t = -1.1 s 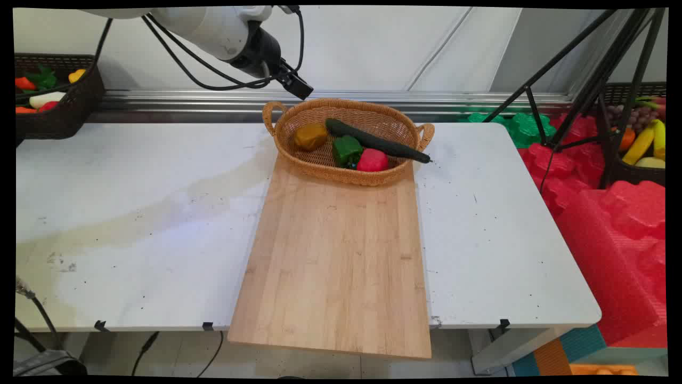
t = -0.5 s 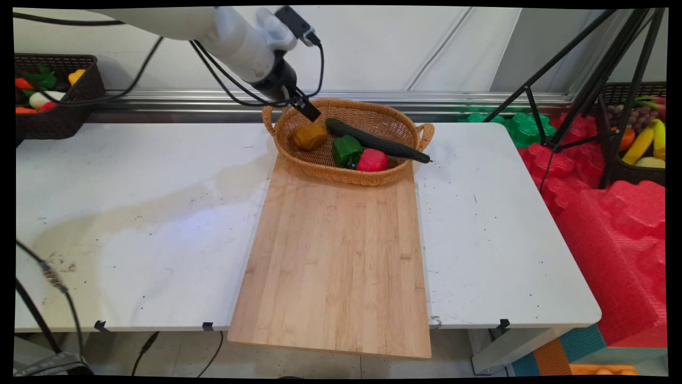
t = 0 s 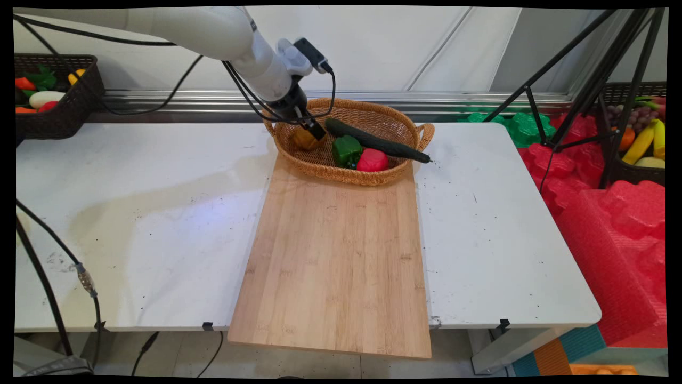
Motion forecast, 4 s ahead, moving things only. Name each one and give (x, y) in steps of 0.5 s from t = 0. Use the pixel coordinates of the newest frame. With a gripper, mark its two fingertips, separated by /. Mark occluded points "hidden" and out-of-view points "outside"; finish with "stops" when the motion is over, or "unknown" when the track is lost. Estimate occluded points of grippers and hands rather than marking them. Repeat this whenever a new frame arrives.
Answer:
brown potato: (310, 135) (310, 135) (311, 131) (320, 120) (338, 134) (361, 188) (379, 237) (382, 252) (377, 259)
black robot gripper: (321, 139)/(317, 124) (321, 145)/(315, 129) (320, 140)/(314, 126) (326, 131)/(321, 115) (338, 151)/(335, 130) (356, 207)/(356, 182) (370, 259)/(373, 230) (369, 272)/(374, 245) (364, 278)/(370, 251)

